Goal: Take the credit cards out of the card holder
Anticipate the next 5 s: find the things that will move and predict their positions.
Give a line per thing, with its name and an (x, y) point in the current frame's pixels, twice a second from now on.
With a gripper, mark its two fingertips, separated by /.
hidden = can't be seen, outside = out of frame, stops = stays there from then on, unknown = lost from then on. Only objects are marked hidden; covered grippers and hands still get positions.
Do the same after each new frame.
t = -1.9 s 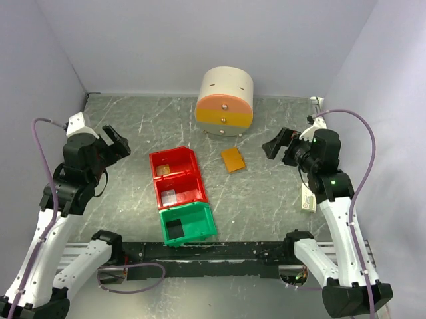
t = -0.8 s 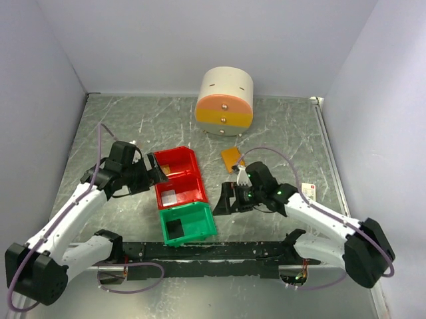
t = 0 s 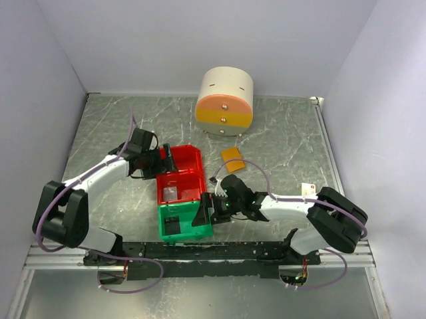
joined green and red bins: (182, 192) (176, 187) (175, 187) (175, 187) (175, 187) (174, 185) (177, 178) (181, 164) (183, 160) stops
robot's left gripper: (160, 177)/(178, 171) (167, 162)/(185, 160) (152, 154)/(172, 151) (128, 172)/(148, 162) (124, 187)/(143, 174) (125, 188)/(143, 175) (123, 190)/(142, 176) (127, 190)/(146, 177) (132, 188)/(151, 176) (133, 188)/(152, 177) (137, 189)/(155, 179)
robot's right gripper: (192, 224)/(207, 223) (174, 227)/(190, 225) (188, 220)/(208, 215) (195, 193)/(212, 182) (191, 172)/(202, 162) (188, 180)/(195, 172) (191, 172)/(195, 169) (196, 164)/(201, 162) (192, 158)/(207, 157) (235, 145)/(248, 146) (243, 158)/(252, 161)

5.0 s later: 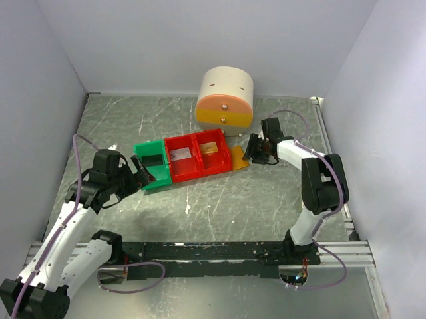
joined green and red bins: (183, 159) (183, 159) (183, 159) (183, 159) (183, 159) (183, 159) (183, 159) (183, 159) (188, 160) (196, 161) (201, 162)
orange card holder: (237, 158) (237, 169) (237, 180) (236, 190) (225, 200) (213, 210) stops
robot's left gripper: (137, 189)/(155, 179) (139, 190)/(156, 180) (142, 192)/(159, 182) (153, 197)/(169, 188) (140, 197)/(156, 184) (123, 195)/(138, 178) (139, 196)/(157, 183) (128, 180)/(146, 167) (136, 170)/(153, 160) (143, 167)/(159, 158) (154, 184)/(169, 176)
robot's right gripper: (243, 159)/(252, 161) (245, 164)/(246, 164) (254, 174)/(255, 174) (242, 190)/(243, 190) (225, 202)/(226, 201) (193, 219)/(199, 213) (226, 179)/(241, 179) (220, 148)/(236, 149) (229, 152)/(239, 153) (244, 165)/(252, 166) (234, 169)/(244, 170)

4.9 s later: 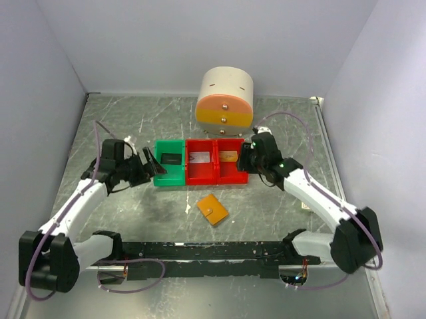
robot's left gripper: (151, 180)/(166, 172) (173, 196)/(188, 192) (197, 196)/(213, 200) (205, 207)/(216, 211) (201, 238)/(211, 242) (195, 203)/(212, 207) (202, 211)/(215, 215) (196, 227)/(207, 230) (189, 222)/(203, 222) (171, 220)/(190, 216) (168, 221)/(187, 216)
robot's right gripper: (236, 165)/(248, 165) (220, 212)/(230, 214) (224, 217)/(232, 222) (225, 211)/(231, 216) (217, 202)/(225, 204) (231, 207)/(240, 211) (225, 217)/(230, 221) (212, 201)/(219, 204) (216, 204)/(224, 204) (207, 212)/(214, 210) (209, 214)/(217, 213)

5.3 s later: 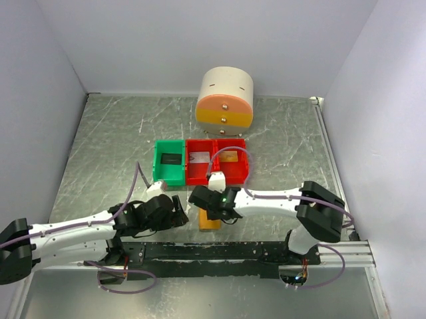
orange card holder: (210, 216) (205, 214) (204, 213) (204, 213) (205, 213) (202, 212) (192, 211) (185, 212) (181, 213) (179, 214) (186, 215)
robot's left gripper: (168, 222)/(187, 218) (172, 223)/(191, 220) (176, 219)/(196, 216) (176, 219)/(196, 216) (177, 217)/(197, 214) (161, 196)/(181, 191) (154, 195)/(174, 189) (149, 204)/(168, 196) (150, 206)/(168, 198) (163, 207)/(180, 201) (169, 208)/(187, 203)
robot's right gripper: (211, 214)/(216, 213) (208, 212)/(213, 212) (212, 213)/(217, 213) (221, 213)/(225, 214) (222, 214)/(224, 214) (216, 208)/(217, 208) (194, 201)/(195, 201) (188, 202)/(189, 202) (180, 203)/(181, 203) (207, 209)/(208, 210) (217, 214)/(217, 214)

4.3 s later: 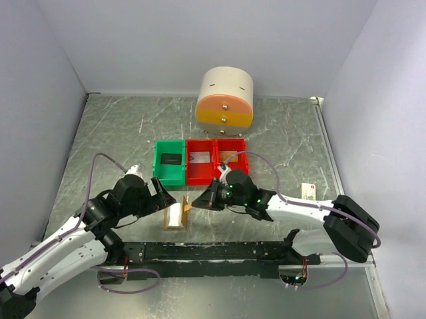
orange card holder: (176, 214) (183, 215) (189, 215) stops
robot's left gripper: (157, 208)/(175, 200) (169, 205)/(186, 199) (168, 210)/(186, 206) (172, 218)/(186, 214) (173, 211)/(189, 207) (166, 210)/(184, 205) (191, 218)/(201, 217) (193, 224)/(200, 223) (192, 222)/(200, 221) (186, 216)/(197, 215) (175, 214)/(188, 213)
robot's right gripper: (193, 204)/(194, 204) (214, 212)/(215, 213) (219, 218)/(220, 218) (218, 218)/(219, 218) (216, 218)/(218, 218) (217, 217)/(218, 218) (218, 217)/(220, 217) (210, 202)/(216, 202) (201, 209)/(203, 209) (205, 216)/(207, 216) (205, 217)/(208, 217)

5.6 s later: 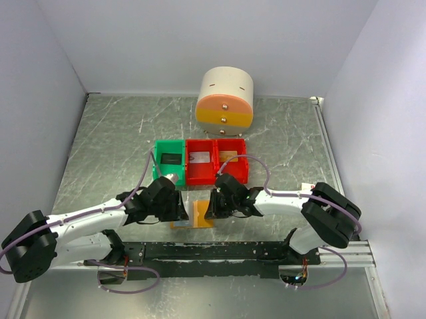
robot's left gripper: (179, 218)/(188, 218) (192, 217)/(201, 216) (197, 222)/(205, 221) (199, 224)/(206, 224) (198, 224)/(206, 224) (180, 215)/(196, 215) (176, 218)/(193, 217) (175, 218)/(192, 218) (180, 219)/(196, 218) (195, 221)/(208, 219) (195, 223)/(206, 220)
robot's right gripper: (205, 217)/(208, 217) (205, 217)/(208, 217) (206, 217)/(208, 218) (201, 197)/(204, 197) (203, 214)/(205, 214) stops

